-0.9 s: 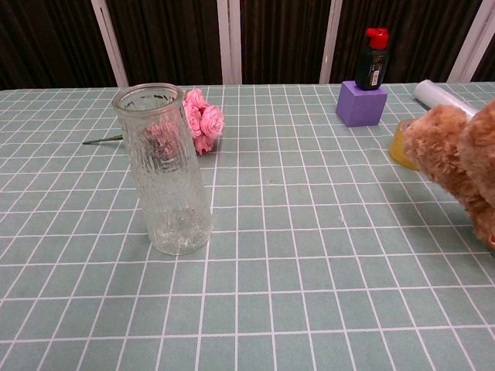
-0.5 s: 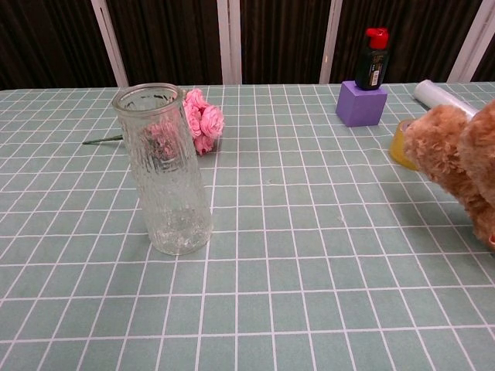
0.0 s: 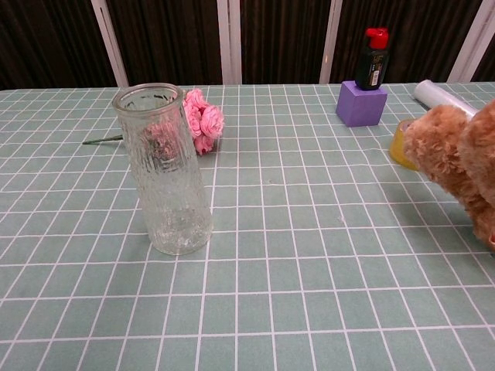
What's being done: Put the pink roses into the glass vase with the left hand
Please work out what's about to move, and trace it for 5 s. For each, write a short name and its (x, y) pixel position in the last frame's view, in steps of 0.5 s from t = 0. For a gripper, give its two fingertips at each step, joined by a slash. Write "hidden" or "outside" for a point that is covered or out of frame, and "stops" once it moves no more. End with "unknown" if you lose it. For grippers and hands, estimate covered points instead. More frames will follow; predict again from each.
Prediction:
pink rose bouquet: (167, 126) (167, 126) (167, 126) (167, 126) (167, 126) (167, 126) (167, 128) (167, 131) (144, 100) (72, 29) (68, 9)
left gripper: outside outside (28, 111)/(58, 36) (71, 130)/(96, 66) (124, 148)/(145, 88) (158, 156)/(172, 101) (164, 160)/(175, 111) (166, 155)/(172, 125) (150, 134)/(159, 109) outside outside

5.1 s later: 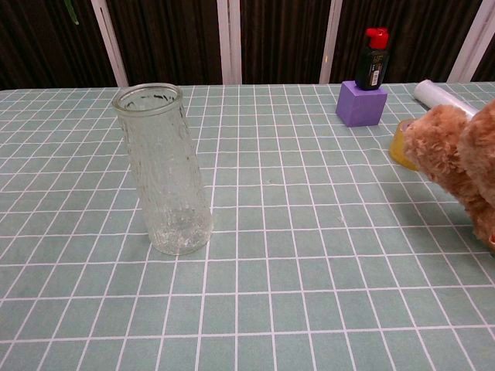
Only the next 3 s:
pink rose bouquet: (70, 8) (119, 22) (140, 27) (147, 36) (154, 53) (150, 57) (150, 58)
left gripper: outside outside outside outside (151, 33)/(141, 10) (82, 46)/(91, 12) outside

